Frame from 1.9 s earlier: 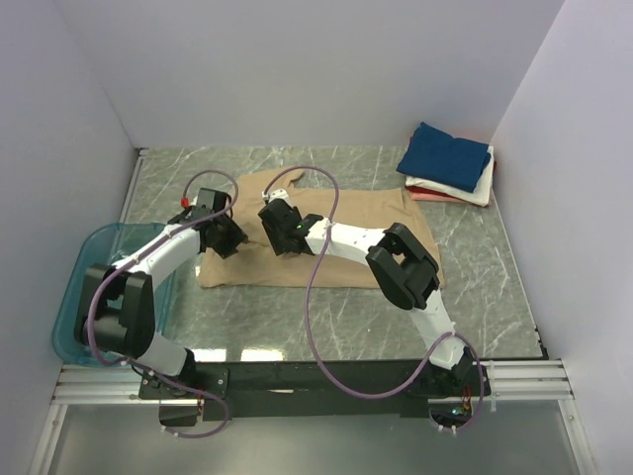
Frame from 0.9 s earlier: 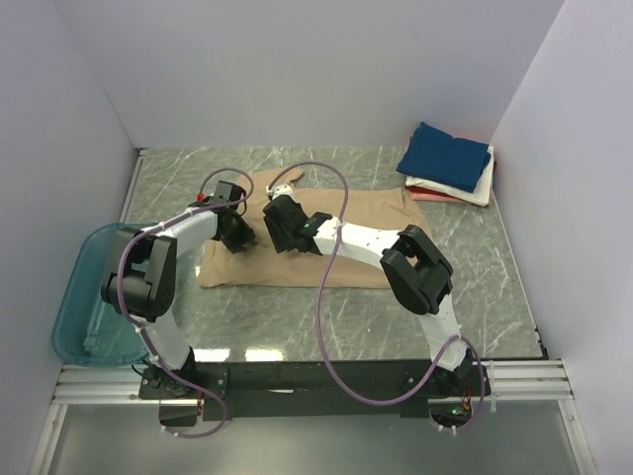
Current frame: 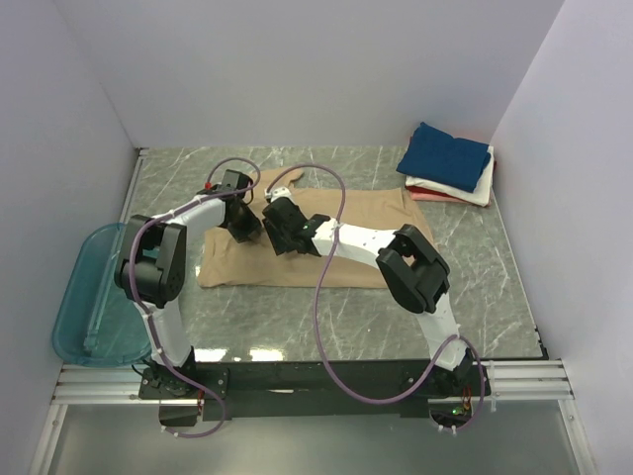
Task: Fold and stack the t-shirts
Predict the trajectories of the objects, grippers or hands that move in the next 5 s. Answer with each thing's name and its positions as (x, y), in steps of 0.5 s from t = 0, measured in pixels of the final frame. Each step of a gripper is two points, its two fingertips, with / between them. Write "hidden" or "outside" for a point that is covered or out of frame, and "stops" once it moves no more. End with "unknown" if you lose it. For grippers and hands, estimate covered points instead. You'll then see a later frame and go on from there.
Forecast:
robot's left gripper: (251, 238)/(258, 232) (253, 230)/(260, 224) (254, 229)/(262, 223) (254, 224)/(262, 218) (243, 215)/(252, 208) (241, 247)/(244, 245) (253, 239)/(256, 236) (259, 212)/(266, 207) (230, 229)/(243, 219) (221, 276)/(230, 266) (210, 282)/(214, 275)
robot's right gripper: (279, 244)/(296, 236) (282, 245)/(298, 237) (280, 251)/(296, 241) (281, 242)/(296, 233) (287, 223)/(303, 216) (289, 222)/(305, 217) (297, 225)/(314, 221) (305, 213)/(322, 211) (304, 219)/(319, 220) (339, 244)/(355, 248) (386, 256)/(401, 265)

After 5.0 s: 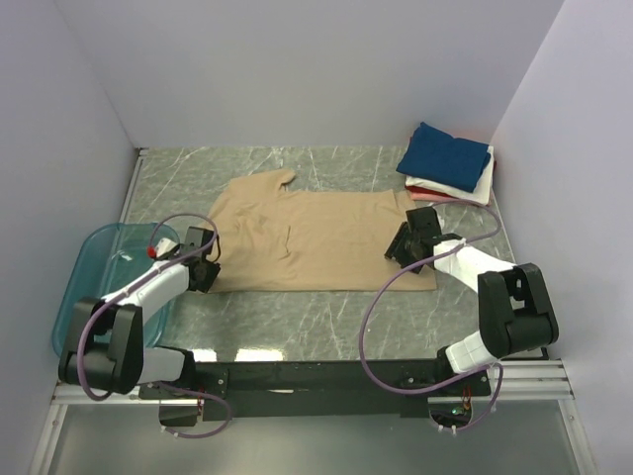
tan t-shirt: (315, 238) (308, 248) (306, 254) stops
stack of folded t-shirts with navy top: (447, 165) (447, 165) (447, 165) (447, 165) (450, 165) (458, 166) (460, 166) stops
robot's left gripper: (209, 283)/(213, 276) (198, 296)/(201, 288) (193, 287)/(198, 278) (203, 242)/(211, 234) (209, 241)/(217, 234) (212, 237)/(220, 231) (218, 215)/(226, 209) (226, 188)/(233, 184) (230, 180)/(245, 174) (241, 184)/(255, 180) (253, 186)/(265, 184)
robot's right gripper: (386, 256)/(401, 265) (386, 272)/(400, 283) (394, 253)/(410, 265) (371, 167)/(386, 174) (388, 170)/(402, 178) (405, 173)/(419, 182) (410, 171)/(423, 180) (392, 156)/(407, 164) (377, 181)/(392, 188) (374, 186)/(389, 193) (374, 188)/(389, 194)

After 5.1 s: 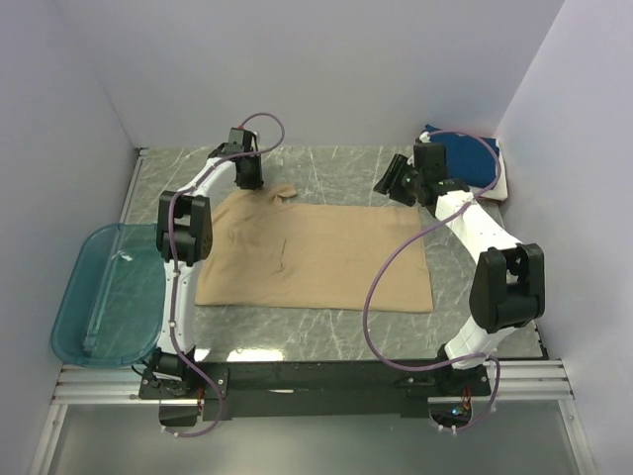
robot's left gripper: (258, 187)/(263, 186) (259, 181)/(259, 181) (264, 189)/(264, 189) (262, 240)/(271, 239) (253, 207)/(267, 203) (262, 221)/(274, 218) (279, 225)/(280, 225) (287, 253)/(296, 253) (274, 228)/(288, 226) (272, 238)/(288, 239) (272, 234)/(286, 234)
robot's right gripper: (374, 188)/(389, 194) (373, 187)/(388, 193) (372, 188)/(386, 194) (359, 202)/(374, 207) (351, 204)/(366, 209) (331, 203)/(346, 205) (335, 211)/(351, 214) (337, 213)/(353, 216) (337, 214)/(353, 216) (339, 220)/(355, 223) (339, 220)/(354, 222)

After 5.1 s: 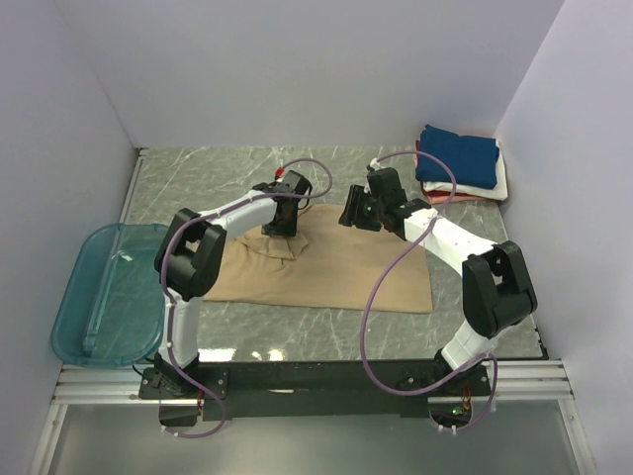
robot's left gripper: (273, 234)/(286, 235) (279, 237)/(280, 238) (276, 232)/(287, 232) (279, 233)/(289, 233) (281, 236)/(283, 236) (277, 233)/(281, 233) (274, 243)/(275, 243) (259, 245)/(259, 245) (250, 203)/(250, 203) (237, 182)/(237, 182) (237, 182)/(237, 182)
robot's right gripper: (339, 220)/(355, 223) (339, 220)/(355, 223) (339, 220)/(355, 222) (339, 220)/(355, 222) (339, 220)/(355, 222) (337, 221)/(353, 223) (324, 236)/(339, 237) (346, 223)/(362, 227) (403, 192)/(417, 200) (415, 200)/(426, 207) (416, 205)/(423, 210)

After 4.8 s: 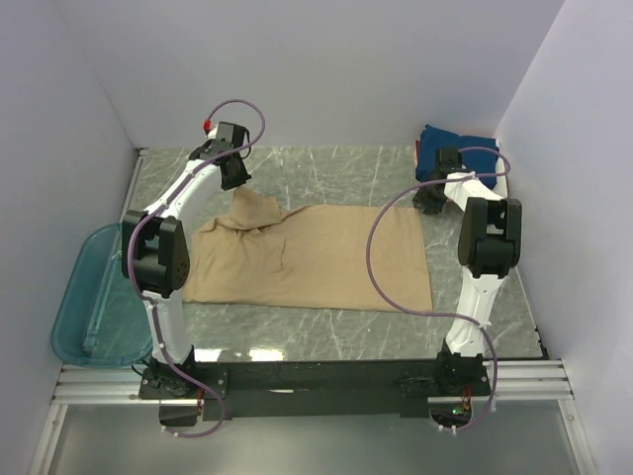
tan t-shirt: (308, 255) (307, 254) (307, 252) (306, 251) (305, 250) (305, 250) (305, 251) (304, 255) (303, 263) (303, 268) (303, 270)
robot's left gripper: (238, 183)/(238, 183) (236, 176)/(236, 176) (232, 164)/(232, 164) (234, 150)/(234, 150) (236, 144)/(236, 144) (240, 141)/(240, 141) (235, 159)/(235, 159) (220, 179)/(220, 179) (213, 212)/(213, 212) (204, 229)/(204, 229) (204, 248)/(204, 248)
robot's right gripper: (415, 205)/(424, 211) (416, 206)/(422, 210) (417, 207)/(417, 207) (417, 210)/(417, 210) (422, 202)/(422, 202) (423, 207)/(423, 207) (427, 207)/(427, 207) (429, 219)/(429, 219) (431, 244)/(431, 244) (432, 253)/(432, 253) (430, 265)/(430, 265)

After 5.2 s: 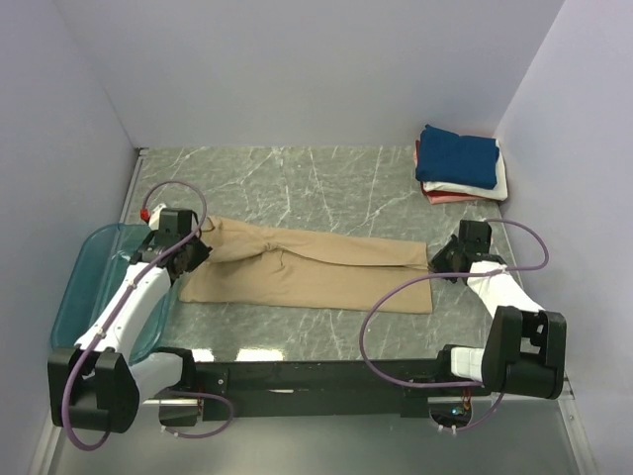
robot's left gripper: (205, 254)/(205, 254) (204, 253)/(204, 253) (204, 261)/(204, 261) (208, 266)/(208, 266) (210, 266)/(210, 266) (210, 265)/(210, 265) (211, 267)/(211, 267) (205, 230)/(205, 230) (196, 232)/(196, 232) (198, 256)/(198, 256) (198, 259)/(198, 259)
robot's right gripper: (430, 267)/(430, 267) (430, 265)/(430, 265) (429, 263)/(436, 270) (424, 258)/(431, 266) (424, 261)/(432, 269) (420, 270)/(427, 278) (423, 271)/(423, 271) (427, 247)/(427, 247) (430, 245)/(430, 245) (425, 264)/(425, 264) (429, 264)/(429, 264)

